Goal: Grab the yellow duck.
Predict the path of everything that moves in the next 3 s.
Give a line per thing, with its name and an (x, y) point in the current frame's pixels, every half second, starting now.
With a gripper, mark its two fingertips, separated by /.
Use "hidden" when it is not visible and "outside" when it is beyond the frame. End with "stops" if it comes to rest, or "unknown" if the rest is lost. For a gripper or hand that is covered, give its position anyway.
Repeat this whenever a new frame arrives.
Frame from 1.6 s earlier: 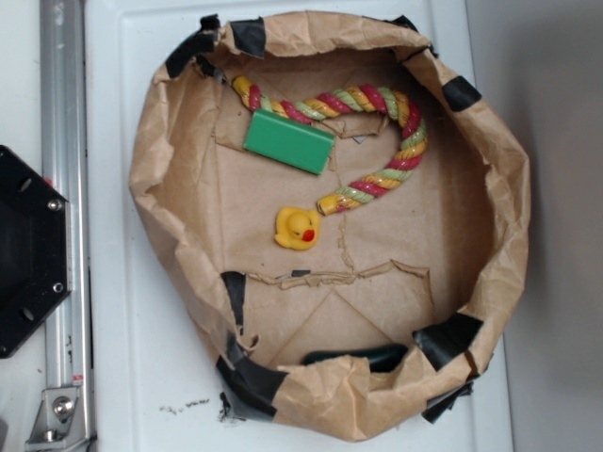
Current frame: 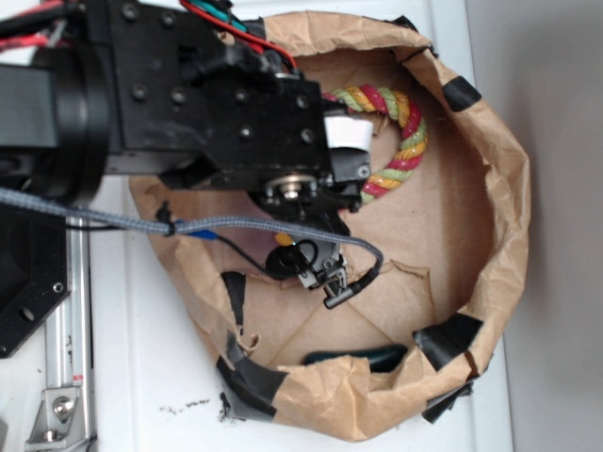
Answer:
green rectangular block: hidden hidden (289, 142) hidden (310, 152) stops
dark green oblong object: (355, 363) (355, 363) (355, 363) (355, 361) (355, 359) (356, 343) (356, 332)
black robot gripper: (322, 273)/(278, 171) (318, 268)/(274, 166) (311, 235)/(266, 137) (323, 261)/(286, 168) (328, 325)/(299, 218) (325, 331)/(295, 225) (324, 312)/(285, 199)

